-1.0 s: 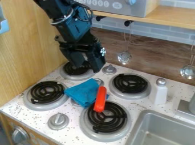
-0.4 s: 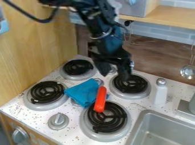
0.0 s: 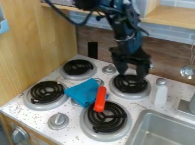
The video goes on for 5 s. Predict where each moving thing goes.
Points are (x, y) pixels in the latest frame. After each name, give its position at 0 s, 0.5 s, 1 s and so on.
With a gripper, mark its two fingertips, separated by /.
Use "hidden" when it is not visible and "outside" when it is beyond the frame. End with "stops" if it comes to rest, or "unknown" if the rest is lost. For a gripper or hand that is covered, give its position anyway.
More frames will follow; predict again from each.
white salt shaker with silver cap: (159, 93) (159, 93) (159, 93) (159, 93) (160, 92) (162, 91) (159, 92) (152, 91) (134, 85) (102, 85) (70, 84)
black robot gripper: (122, 75)/(141, 81) (134, 79)/(153, 85) (137, 84)/(156, 90) (144, 90)/(165, 92) (148, 90)/(168, 92) (153, 91)/(172, 92) (151, 93)/(169, 94) (142, 93)/(162, 93) (122, 92)/(145, 90) (92, 91)/(113, 87) (61, 90)/(80, 83)

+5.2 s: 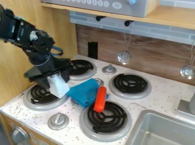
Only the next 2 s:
white salt shaker with silver cap: (57, 84) (55, 88) (52, 92) (47, 97) (39, 101)
black robot gripper: (48, 89)/(67, 82) (46, 93)/(65, 87) (44, 97)/(63, 92) (38, 101)/(57, 96) (29, 104)/(49, 99)

